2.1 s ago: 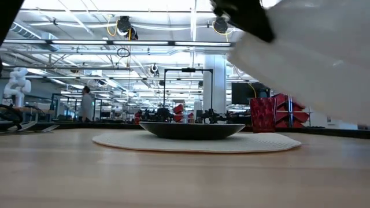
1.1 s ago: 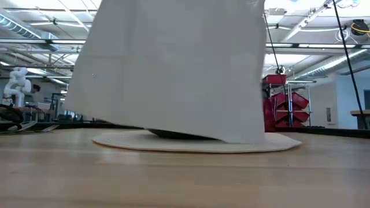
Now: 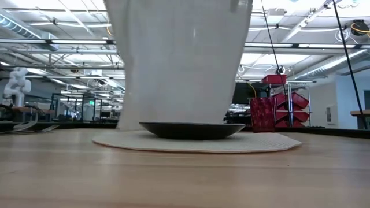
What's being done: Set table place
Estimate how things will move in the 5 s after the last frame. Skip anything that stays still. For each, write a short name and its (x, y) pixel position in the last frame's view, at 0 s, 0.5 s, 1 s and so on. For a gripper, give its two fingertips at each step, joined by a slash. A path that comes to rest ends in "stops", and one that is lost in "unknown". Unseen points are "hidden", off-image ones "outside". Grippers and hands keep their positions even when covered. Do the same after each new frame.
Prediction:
white cloth napkin: (182, 62) (183, 65) (184, 81) (185, 125) (187, 130) (190, 136) (192, 140) (192, 140) (193, 138) (196, 138) (199, 138)
robot's left gripper: outside outside (48, 30)/(48, 30) outside outside (97, 11)/outside (121, 14)/(115, 6) (156, 67)/(156, 61) (193, 90)/(197, 83) (209, 95)/(215, 88) (232, 100)/(238, 94)
robot's right gripper: outside (244, 14)/(244, 14) (286, 21)/(286, 21) (328, 104)/(320, 106) outside outside outside outside (356, 97)/(356, 97) (303, 85)/(303, 85) (333, 97)/(333, 97)

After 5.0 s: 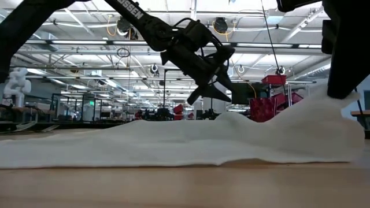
white cloth napkin: (199, 138) (199, 138) (196, 139) (191, 140) (182, 141) (170, 141) (164, 141) (159, 142) stops
robot's left gripper: (232, 100)/(238, 94) (239, 114)/(245, 108) (242, 112)/(252, 104) (239, 103)/(249, 94) (172, 83)/(178, 81) (117, 50)/(122, 46) (102, 46)/(106, 39) (122, 59)/(127, 54) (164, 99)/(172, 95) (201, 107)/(209, 100) (220, 117)/(229, 110)
robot's right gripper: (333, 97)/(333, 97) (326, 95)/(326, 95) (306, 105)/(306, 105) (282, 103)/(282, 103) (272, 105)/(272, 105) (212, 100)/(212, 100) (148, 104)/(148, 104) (141, 122)/(141, 122) (164, 132)/(164, 132) (189, 145)/(189, 145) (190, 146)/(190, 146)

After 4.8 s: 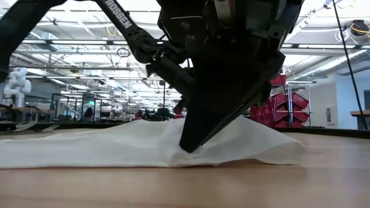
white cloth napkin: (160, 144) (160, 144) (160, 144) (178, 138) (209, 128) (197, 129) (173, 126) (163, 128) (156, 132) stops
robot's left gripper: (215, 115)/(224, 108) (229, 120)/(238, 112) (231, 124)/(238, 118) (235, 110)/(235, 110) (237, 74)/(237, 74) (225, 85)/(225, 85) (208, 68)/(208, 68) (199, 79)/(199, 79) (202, 77)/(202, 77) (206, 73)/(206, 73) (207, 72)/(207, 72)
robot's right gripper: (189, 146)/(189, 146) (193, 147)/(193, 147) (193, 147)/(193, 147) (200, 115)/(200, 115) (294, 68)/(294, 68) (267, 56)/(267, 56) outside outside (182, 59)/(187, 61) (157, 110)/(167, 106) (169, 122)/(173, 119)

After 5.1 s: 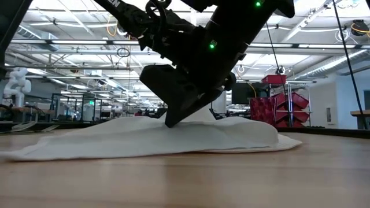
white cloth napkin: (156, 133) (156, 132) (156, 132) (162, 131) (197, 116) (190, 116) (199, 112) (197, 116) (204, 117) (203, 115) (188, 113)
robot's left gripper: (207, 72)/(207, 72) (207, 72)/(207, 72) (207, 72)/(207, 72) (207, 74)/(207, 74) (220, 59)/(220, 59) (222, 72)/(222, 72) (230, 79)/(230, 79) (223, 79)/(223, 79) (219, 90)/(219, 90) (197, 92)/(197, 92) (161, 95)/(161, 95)
robot's right gripper: (170, 121)/(172, 120) (168, 117)/(169, 117) (166, 116)/(166, 116) (196, 86)/(196, 86) (269, 27)/(269, 27) outside outside (343, 6)/(343, 6) (288, 5)/(288, 5) (243, 12)/(243, 12) (182, 16)/(182, 16)

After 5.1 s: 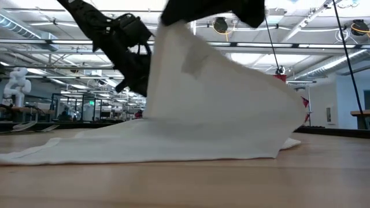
white cloth napkin: (185, 113) (161, 128) (145, 131) (139, 133) (136, 135) (135, 137) (135, 139) stops
robot's left gripper: (155, 101)/(155, 101) (138, 112)/(138, 112) (127, 118)/(127, 118) (126, 111)/(126, 111) (119, 122)/(119, 122) (117, 113)/(117, 113) (121, 119)/(121, 119) (122, 120)/(122, 120) (121, 117)/(124, 116) (115, 98)/(116, 93) (92, 93)/(88, 87)
robot's right gripper: (164, 26)/(164, 26) (112, 45)/(112, 45) (70, 56)/(70, 56) (56, 37)/(56, 37) (48, 80)/(48, 80) (27, 60)/(27, 60) (29, 92)/(29, 92) (32, 128)/(36, 128) (6, 115)/(53, 126) (188, 106)/(203, 109) (239, 128)/(247, 125)

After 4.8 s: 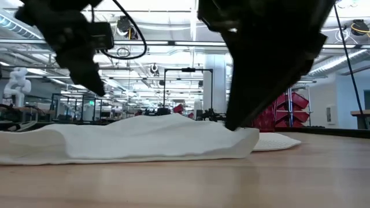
white cloth napkin: (133, 141) (133, 141) (133, 141) (155, 142) (210, 145) (253, 147) (247, 143) (233, 143) (213, 145) (194, 149) (182, 154)
robot's left gripper: (103, 95)/(101, 89) (68, 97)/(61, 90) (42, 102)/(29, 95) (37, 100)/(22, 93) (38, 99)/(23, 91) (50, 96)/(38, 90) (83, 98)/(78, 95) (102, 128)/(100, 131) (71, 153)/(66, 155) outside outside
robot's right gripper: (234, 127)/(243, 124) (244, 125)/(261, 126) (232, 143)/(255, 147) (242, 141)/(243, 141) outside outside outside outside outside outside outside

